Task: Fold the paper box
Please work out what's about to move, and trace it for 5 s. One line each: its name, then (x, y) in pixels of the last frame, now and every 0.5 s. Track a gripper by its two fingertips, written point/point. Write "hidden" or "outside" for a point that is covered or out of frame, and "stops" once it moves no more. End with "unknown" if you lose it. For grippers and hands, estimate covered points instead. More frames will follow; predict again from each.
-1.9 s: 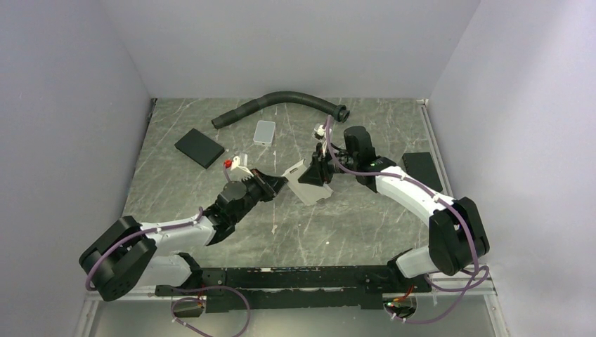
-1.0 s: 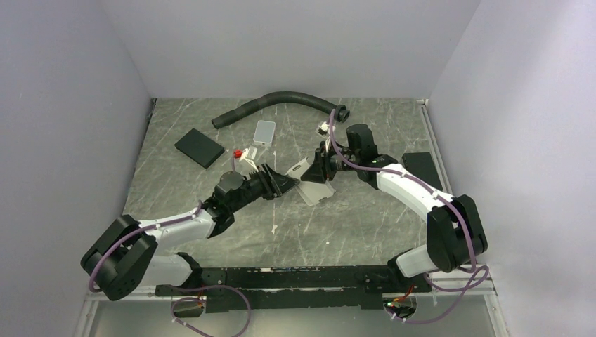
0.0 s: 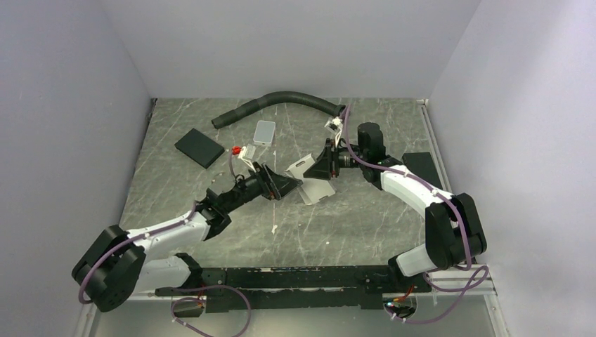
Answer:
white paper box: (310, 180) (310, 183) (315, 189) (315, 199) (315, 202) (313, 210) (306, 212) (303, 204) stops
robot's left gripper: (292, 178)/(302, 181) (279, 174)/(291, 184) (276, 167)/(290, 181) (294, 185)/(300, 195) (300, 191)/(303, 197) (302, 196)/(303, 199) (294, 206)/(296, 206) (286, 202)/(289, 200) (290, 210)/(295, 202) (269, 210)/(280, 203) (285, 176)/(301, 184)
robot's right gripper: (303, 175)/(304, 172) (304, 177)/(304, 174) (307, 188)/(307, 183) (307, 199)/(306, 194) (307, 200)/(306, 196) (307, 201)/(306, 194) (316, 192)/(317, 175) (320, 216)/(315, 190) (323, 225)/(315, 199) (325, 228)/(316, 202) (329, 207)/(329, 206)

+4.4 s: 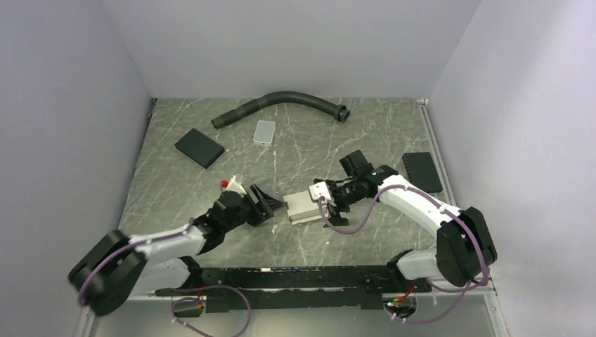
white paper box: (304, 207) (306, 206) (307, 206) (308, 207) (310, 207) (316, 210) (318, 212) stops
robot's left gripper: (273, 212)/(284, 203) (283, 176)/(300, 183) (288, 184)/(301, 195) (289, 190)/(302, 200) (288, 195)/(305, 200) (292, 205)/(307, 205) (289, 210)/(306, 211) (286, 201)/(302, 204) (296, 203)/(307, 205) (299, 205)/(307, 207) (300, 208)/(306, 208)
robot's right gripper: (324, 226)/(315, 201) (330, 208)/(329, 203) (331, 202)/(331, 202) (329, 198)/(329, 197) (330, 194)/(331, 192) (344, 211)/(344, 210) (337, 227)/(334, 221) (322, 238)/(310, 217) (321, 236)/(310, 217) (315, 235)/(306, 218) (312, 233)/(307, 219)

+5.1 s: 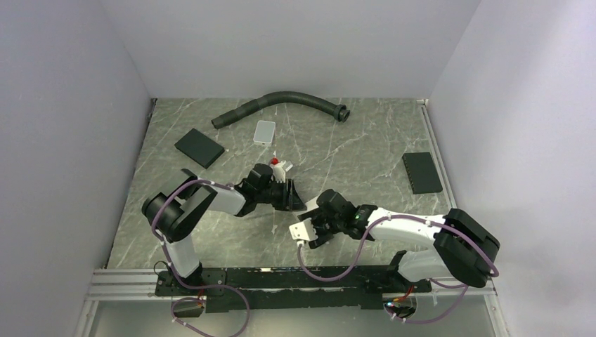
robot's right gripper: (312, 234)/(307, 219) (307, 230)/(305, 220) (306, 236)/(302, 217) (300, 232)/(298, 221) (303, 237)/(298, 218) (300, 237)/(296, 218) (298, 232)/(296, 221) (314, 239)/(308, 213) (345, 239)/(336, 213) (344, 228)/(336, 204) (344, 223)/(338, 207)

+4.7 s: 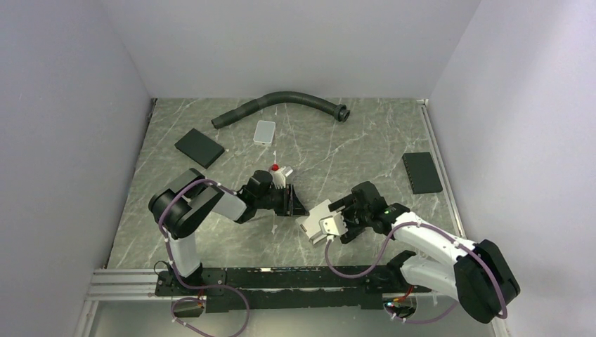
robot's left gripper: (304, 214)/(308, 214) (308, 214)/(313, 215) (312, 214)/(318, 215) (315, 212)/(320, 213) (317, 212)/(321, 213) (319, 211)/(323, 212) (318, 210)/(323, 210) (317, 205)/(322, 205) (303, 200)/(311, 202) (300, 193)/(312, 197) (311, 200)/(323, 207)
robot's right gripper: (344, 224)/(337, 204) (344, 222)/(339, 210) (344, 220)/(340, 212) (345, 220)/(341, 210) (346, 218)/(342, 210) (348, 210)/(346, 203) (350, 217)/(345, 197) (356, 224)/(352, 201) (352, 176)/(369, 167) (355, 195)/(358, 197) (352, 211)/(355, 213)

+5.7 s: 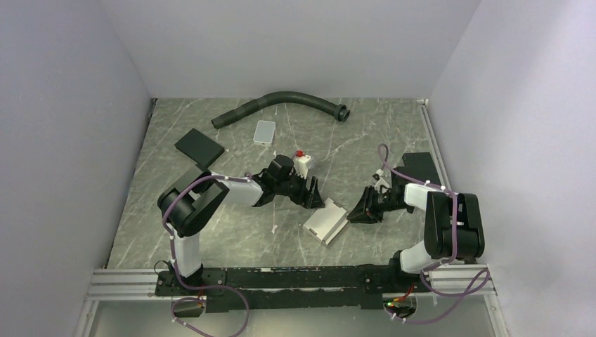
robot's right gripper: (348, 217)/(351, 220) (345, 213)/(346, 213) (344, 205)/(346, 205) (342, 204)/(344, 204) (341, 207)/(345, 206) (338, 201)/(346, 200) (344, 198)/(350, 192) (353, 219)/(351, 204) (348, 213)/(346, 203) (347, 211)/(346, 207) (347, 211)/(346, 209)

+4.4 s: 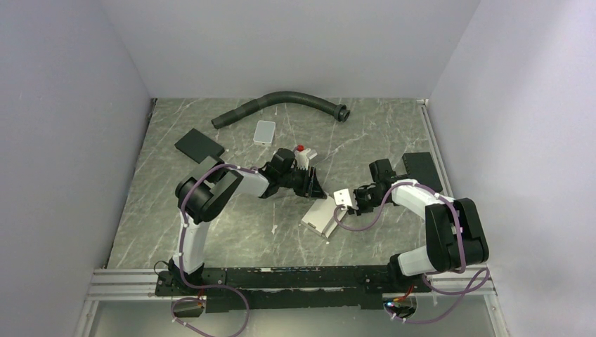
robot's left gripper: (321, 196)/(326, 198) (322, 196)/(327, 198) (324, 196)/(329, 198) (326, 196)/(331, 198) (328, 196)/(332, 197) stops

